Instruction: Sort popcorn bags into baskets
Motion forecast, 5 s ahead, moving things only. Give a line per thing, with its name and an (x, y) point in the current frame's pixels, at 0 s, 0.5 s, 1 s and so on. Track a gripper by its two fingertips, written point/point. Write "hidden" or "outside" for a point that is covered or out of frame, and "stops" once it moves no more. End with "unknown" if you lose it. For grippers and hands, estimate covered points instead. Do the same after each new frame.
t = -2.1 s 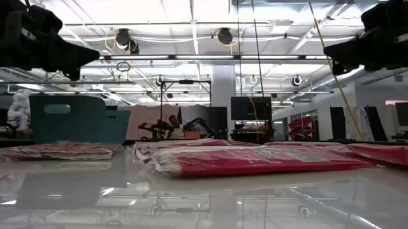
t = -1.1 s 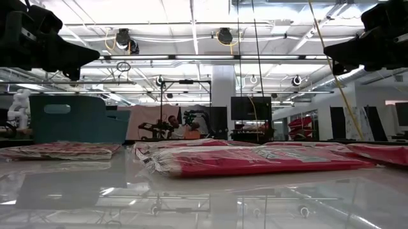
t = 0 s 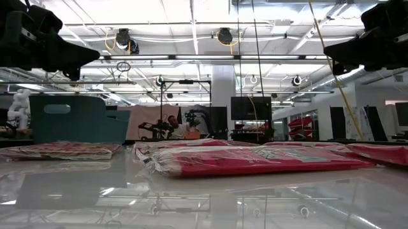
red popcorn bag: (61, 151) (61, 151) (61, 151) (61, 151) (61, 151) (61, 151) (61, 151) (61, 151) (61, 151) (65, 151) (86, 150)
robot's left gripper: (99, 56)/(98, 55) (99, 56)/(98, 55) (99, 56)/(98, 55) (99, 56)/(98, 55) (99, 56)/(98, 55) (99, 46)/(98, 44) outside outside (34, 83)/(28, 82) (58, 133)/(4, 151) (65, 145)/(44, 156)

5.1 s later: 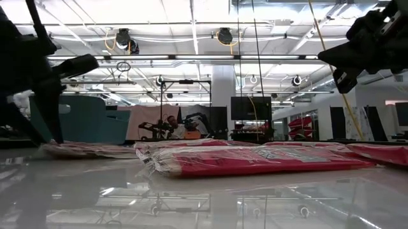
red popcorn bag: (91, 150) (103, 131) (132, 95) (145, 77) (153, 67) (161, 71) (163, 69) (167, 55) (172, 39) stops
robot's left gripper: (62, 148)/(54, 152) (80, 125)/(79, 125) (119, 75)/(119, 75) (136, 47)/(136, 47) (149, 51)/(149, 51) (163, 51)/(163, 51) (150, 44)/(149, 42) (143, 25)/(143, 23) (162, 21)/(165, 21) (166, 24)/(166, 25) (171, 28)/(171, 28)
robot's right gripper: (322, 68)/(322, 68) (324, 82)/(324, 82) (300, 57)/(300, 57) (217, 9)/(220, 15) (180, 48)/(188, 44) (178, 78)/(179, 78) (180, 79)/(180, 78) (185, 56)/(185, 55) (189, 45)/(190, 44) (189, 45)/(190, 44) (187, 42)/(187, 42)

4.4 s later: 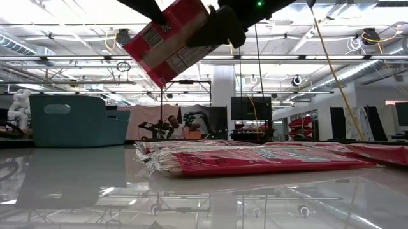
red popcorn bag: (173, 39) (172, 38) (171, 37) (160, 41) (143, 49) (126, 57) (113, 74) (103, 97) (96, 109) (92, 116) (88, 120)
robot's left gripper: (167, 24)/(167, 24) (170, 29)/(169, 29) (171, 28)/(170, 28) (157, 15)/(156, 16) (145, 29)/(144, 30) (127, 51)/(127, 52) (114, 69)/(114, 70) (107, 91)/(106, 92) (102, 103)/(101, 104) (98, 103)/(97, 105) (97, 104)/(94, 109)
robot's right gripper: (190, 45)/(190, 45) (187, 42)/(187, 42) (187, 41)/(187, 40) (203, 51)/(208, 48) (203, 58)/(208, 56) (208, 63)/(211, 60) (209, 61)/(212, 58) (215, 70)/(216, 65) (226, 68)/(228, 65) (236, 52)/(237, 51) (234, 49)/(235, 49)

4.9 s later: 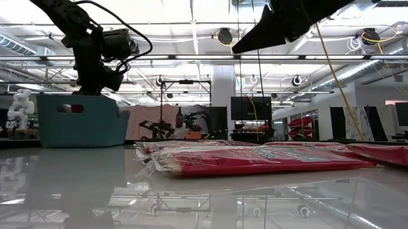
robot's left gripper: (97, 104)/(95, 108) (99, 104)/(96, 112) (106, 80)/(107, 82) (126, 52)/(126, 52) (117, 86)/(117, 86) (107, 98)/(107, 98) (97, 99)/(97, 100) (93, 99)/(93, 100) (135, 73)/(135, 73) (147, 76)/(147, 76) (154, 76)/(154, 75)
robot's right gripper: (234, 50)/(236, 50) (233, 47)/(234, 47) (233, 47)/(235, 48) (236, 52)/(239, 55) (237, 55)/(240, 57) (237, 55)/(240, 58) (240, 59)/(242, 61) (257, 78)/(258, 77) (241, 110)/(241, 107) (237, 147)/(234, 137) (232, 151)/(231, 142)

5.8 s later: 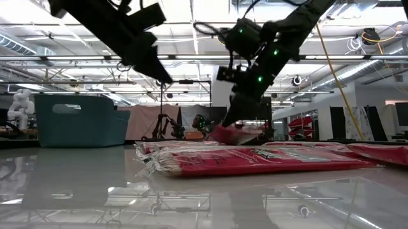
red popcorn bag: (235, 135) (235, 124) (234, 120) (229, 95) (223, 69) (219, 49) (217, 37) (215, 25) (220, 15) (235, 9) (249, 3)
robot's left gripper: (173, 82)/(174, 82) (202, 103)/(207, 113) (220, 110)/(222, 119) (226, 112)/(226, 113) (218, 78)/(218, 80) (202, 37)/(201, 40) (197, 33)/(196, 37) (199, 24)/(198, 28) (202, 16)/(201, 24) (178, 4)/(182, 9) outside
robot's right gripper: (226, 125)/(226, 125) (231, 102)/(231, 102) (228, 95)/(228, 95) (226, 87)/(226, 87) (250, 46)/(251, 53) (245, 45)/(248, 63) (226, 32)/(226, 52) (223, 30)/(223, 51) (224, 25)/(223, 26) (241, 3)/(241, 4) outside

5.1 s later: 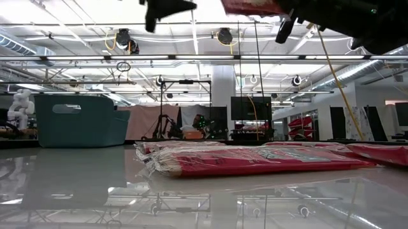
red popcorn bag: (252, 2) (247, 8) (241, 14) (216, 23) (162, 36) (123, 62) (111, 84) (106, 102) hidden hidden hidden
robot's left gripper: (198, 5)/outside (216, 15)/outside (219, 4)/(219, 2) (206, 7)/(206, 5) (152, 23)/(152, 22) (114, 55)/(115, 54) (104, 74)/(105, 74) (103, 96)/(104, 96) (97, 103)/(98, 103) (93, 107)/(98, 107) (117, 76)/(121, 74)
robot's right gripper: outside outside outside (246, 3)/(246, 16) (248, 31)/(249, 45) (255, 33)/(253, 47) (262, 32)/(258, 46) (262, 29)/(257, 44) (261, 28)/(257, 44) (261, 27)/(257, 43) (258, 37)/(258, 50)

